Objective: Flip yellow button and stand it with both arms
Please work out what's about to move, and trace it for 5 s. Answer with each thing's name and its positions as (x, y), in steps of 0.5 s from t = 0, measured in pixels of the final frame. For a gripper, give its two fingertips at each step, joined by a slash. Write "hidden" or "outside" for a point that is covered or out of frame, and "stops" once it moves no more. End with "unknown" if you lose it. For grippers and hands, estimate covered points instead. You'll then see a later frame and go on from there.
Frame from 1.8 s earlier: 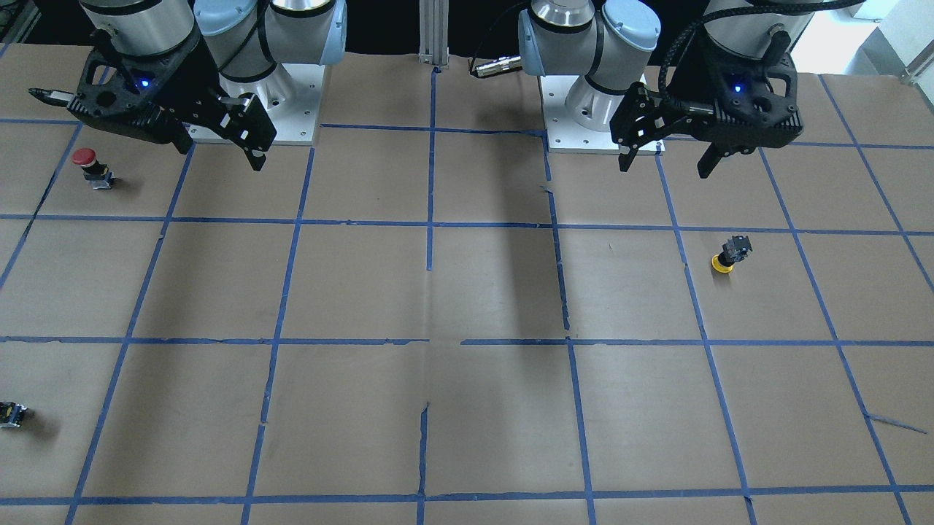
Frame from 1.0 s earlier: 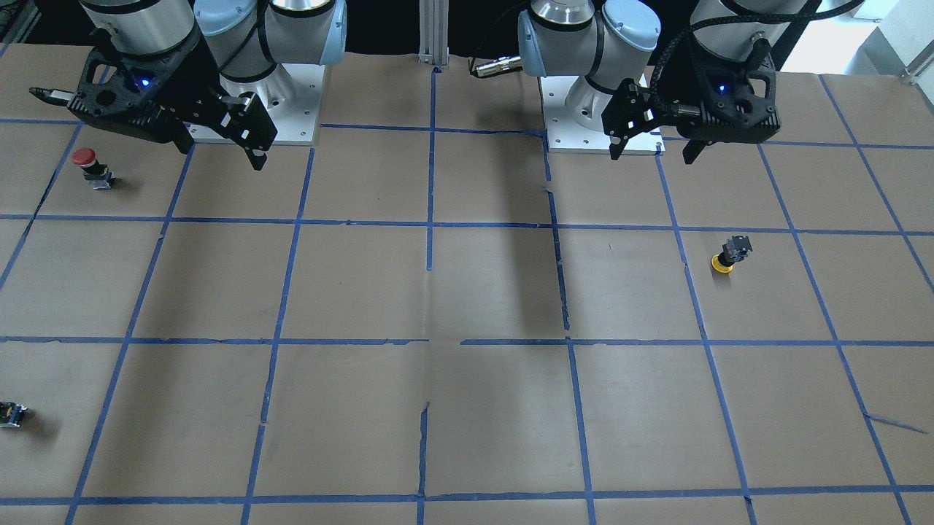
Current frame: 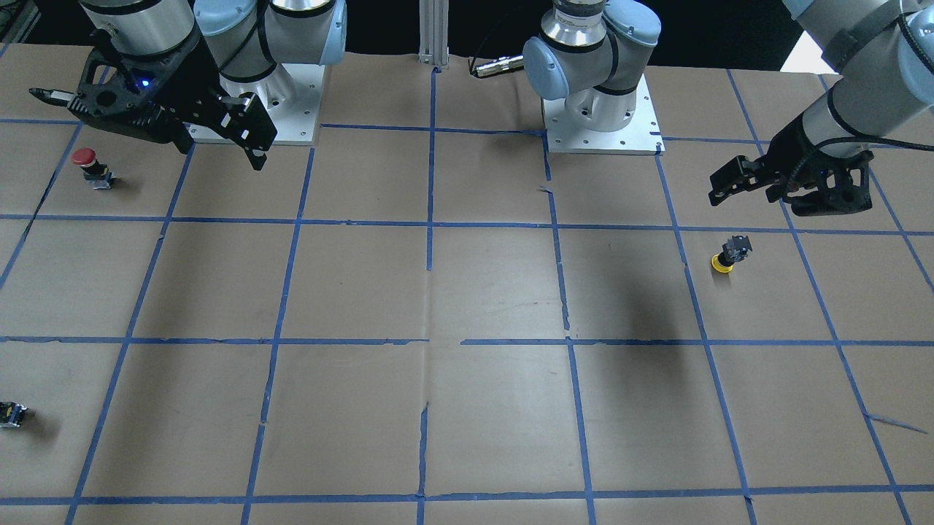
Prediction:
yellow push button: (731, 254) (731, 254) (731, 254) (728, 255) (715, 258) (702, 262) (673, 261) (549, 233) (436, 197) (374, 129) (362, 82)
robot's left gripper: (766, 198)/(714, 202) (767, 233)/(719, 234) (769, 254)/(722, 249) (758, 250)/(715, 246) (743, 250)/(721, 248) (744, 251)/(728, 249) (690, 260)/(673, 257) (566, 253)/(548, 248) (444, 190)/(429, 180) (389, 125)/(379, 108) (378, 83)/(372, 60)
robot's right gripper: (258, 164)/(192, 149) (259, 164)/(193, 149) (260, 165)/(194, 149) (260, 164)/(194, 149) (259, 167)/(193, 152) (254, 175)/(189, 159) (254, 173)/(189, 157) (247, 181)/(192, 158) (274, 188)/(253, 155) (273, 201)/(274, 157) (286, 177)/(292, 132)

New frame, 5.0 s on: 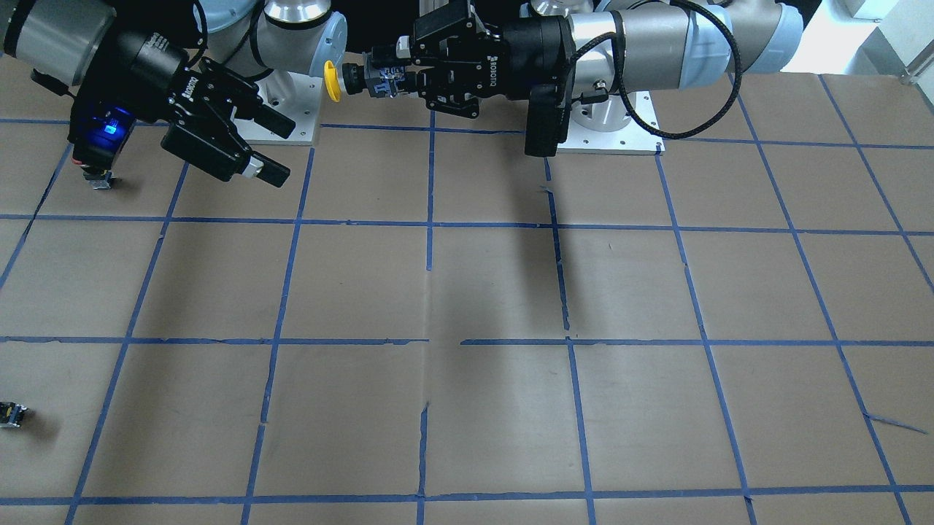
yellow push button: (362, 80) (363, 74) (364, 68) (365, 63) (366, 63) (367, 63) (368, 63) (360, 66) (281, 117) (183, 174) (98, 213)
robot's left gripper: (378, 82)/(372, 59) (378, 73)/(372, 50) (379, 71)/(374, 47) (379, 67)/(373, 44) (380, 68)/(374, 45) (380, 68)/(374, 45) (380, 69)/(374, 44) (398, 85)/(385, 22) (448, 127)/(443, 68) (508, 224)/(491, 182) (549, 266)/(518, 242)
robot's right gripper: (286, 175)/(293, 131) (309, 127)/(313, 92) (340, 107)/(340, 75) (348, 91)/(348, 61) (349, 82)/(348, 55) (357, 76)/(356, 59) (360, 74)/(359, 60) (353, 79)/(353, 65) (257, 136)/(260, 123) (180, 177)/(165, 168) (96, 219)/(70, 214)

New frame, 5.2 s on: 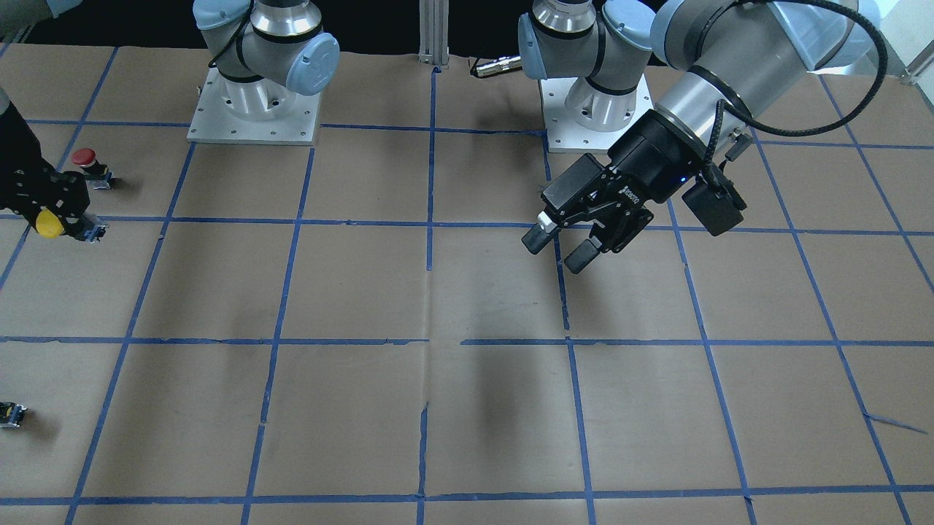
yellow push button: (70, 226) (57, 246) (44, 267) (36, 283) (45, 286) (55, 288) (59, 286) (61, 283) stops
robot's left gripper: (567, 268)/(529, 249) (644, 244)/(587, 242) (683, 179)/(617, 182) (709, 172)/(638, 176) (692, 158)/(618, 157) (689, 157)/(614, 155) (688, 158)/(613, 156) (686, 163)/(611, 162) stops
robot's right gripper: (78, 230)/(50, 227) (48, 253)/(18, 251) (34, 276)/(4, 276) (44, 287)/(15, 288) (53, 288)/(25, 288) (63, 291)/(36, 291) (68, 289)/(25, 289) (71, 275)/(8, 273) (64, 240)/(3, 234) (28, 232)/outside (91, 235)/(30, 216)

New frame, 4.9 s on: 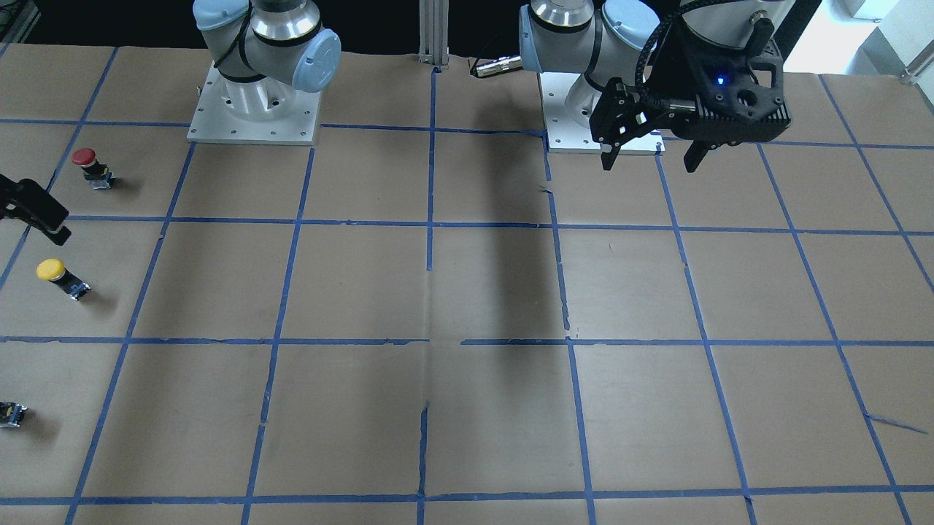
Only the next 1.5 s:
robot's right gripper: (63, 238)/(3, 221) (200, 203)/(135, 186) (270, 158)/(201, 146) (272, 138)/(204, 125)

